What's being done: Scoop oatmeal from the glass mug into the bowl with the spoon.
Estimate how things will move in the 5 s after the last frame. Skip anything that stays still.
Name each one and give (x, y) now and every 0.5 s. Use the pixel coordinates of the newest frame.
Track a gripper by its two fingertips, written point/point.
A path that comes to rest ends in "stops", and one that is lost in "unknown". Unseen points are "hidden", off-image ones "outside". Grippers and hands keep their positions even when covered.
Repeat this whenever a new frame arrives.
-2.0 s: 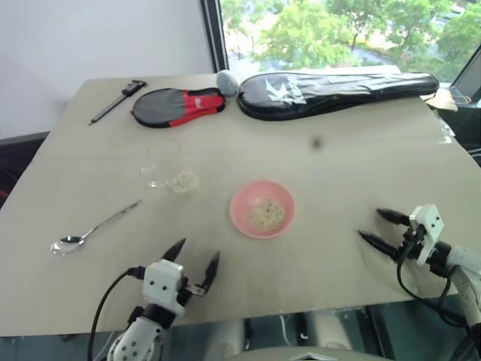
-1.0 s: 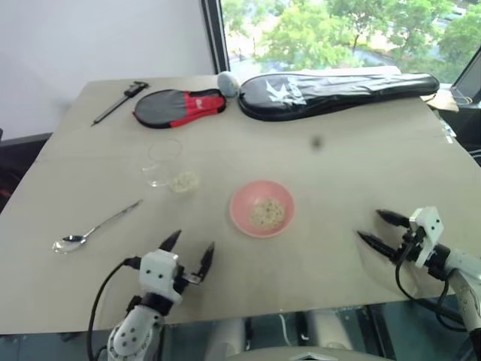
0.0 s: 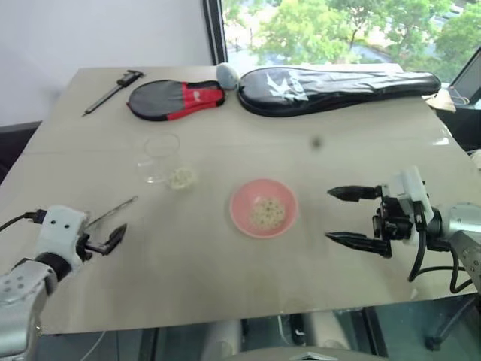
metal spoon: (88, 226) (84, 230) (76, 241) (18, 163) (138, 59) (190, 81) (232, 98) (252, 92) (272, 86) (289, 80) (278, 82)
glass mug: (170, 162) (166, 165) (160, 168) (169, 162) (169, 162) (169, 162) (169, 162) (169, 162) (169, 162) (169, 162) (181, 159)
left gripper: (84, 217)/(126, 223) (96, 212)/(113, 222) (93, 229)/(98, 232) (22, 151)/(28, 154) (138, 43)/(147, 49) (192, 70)/(198, 76) (236, 92)/(240, 98) (190, 115)/(205, 120) (145, 138)/(170, 143) (113, 162)/(144, 167) (134, 155)/(156, 159)
right gripper: (327, 192)/(325, 234) (327, 187)/(322, 228) (329, 182)/(322, 222) (325, 161)/(319, 199) (307, 83)/(286, 107) (270, 74)/(258, 86) (247, 68)/(243, 71) (271, 61)/(267, 64) (295, 54)/(292, 57) (313, 47)/(311, 50) (303, 47)/(300, 50)

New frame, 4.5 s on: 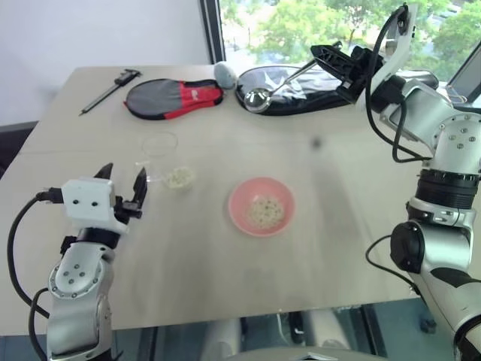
metal spoon: (289, 80) (278, 82) (268, 83) (245, 89) (252, 94) (252, 114) (247, 140) (251, 134) (269, 123) (279, 118) (281, 117)
glass mug: (169, 162) (181, 159) (193, 156) (216, 150) (223, 147) (228, 146) (235, 148) (239, 150) (241, 149) stops
left gripper: (113, 162)/(144, 167) (134, 155)/(156, 159) (155, 147)/(168, 151) (189, 135)/(195, 138) (197, 128)/(202, 132) (205, 124)/(209, 128) (215, 124)/(218, 130) (219, 126)/(222, 131) (221, 126)/(224, 131) (222, 128)/(225, 132) (223, 131)/(226, 135)
right gripper: (313, 47)/(311, 50) (303, 47)/(300, 50) (292, 47)/(289, 50) (265, 50)/(262, 53) (269, 58)/(265, 61) (263, 83)/(259, 86) (250, 114)/(247, 118) (261, 103)/(258, 106) (284, 96)/(281, 99) (302, 92)/(299, 96) (308, 97)/(306, 101)

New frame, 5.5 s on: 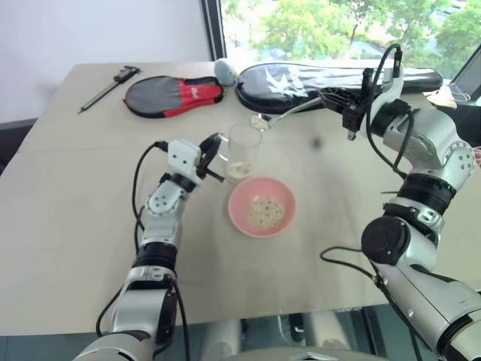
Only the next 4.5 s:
metal spoon: (289, 113) (293, 137) (301, 168) (295, 171) (284, 174) (276, 159) (271, 132) (261, 133) (253, 149) (248, 162)
left gripper: (218, 133)/(221, 138) (208, 132)/(212, 136) (210, 132)/(213, 136) (215, 133)/(218, 137) (218, 134)/(221, 139) (218, 137)/(222, 140) (218, 138)/(222, 142) (215, 138)/(222, 145) (209, 135)/(224, 147) (203, 134)/(225, 150)
right gripper: (319, 90)/(318, 95) (324, 111)/(322, 115) (321, 139)/(319, 142) (305, 143)/(303, 147) (289, 149)/(287, 155) (285, 132)/(282, 138) (287, 103)/(284, 107) (282, 90)/(278, 94) (282, 83)/(276, 87) (282, 77)/(274, 81)

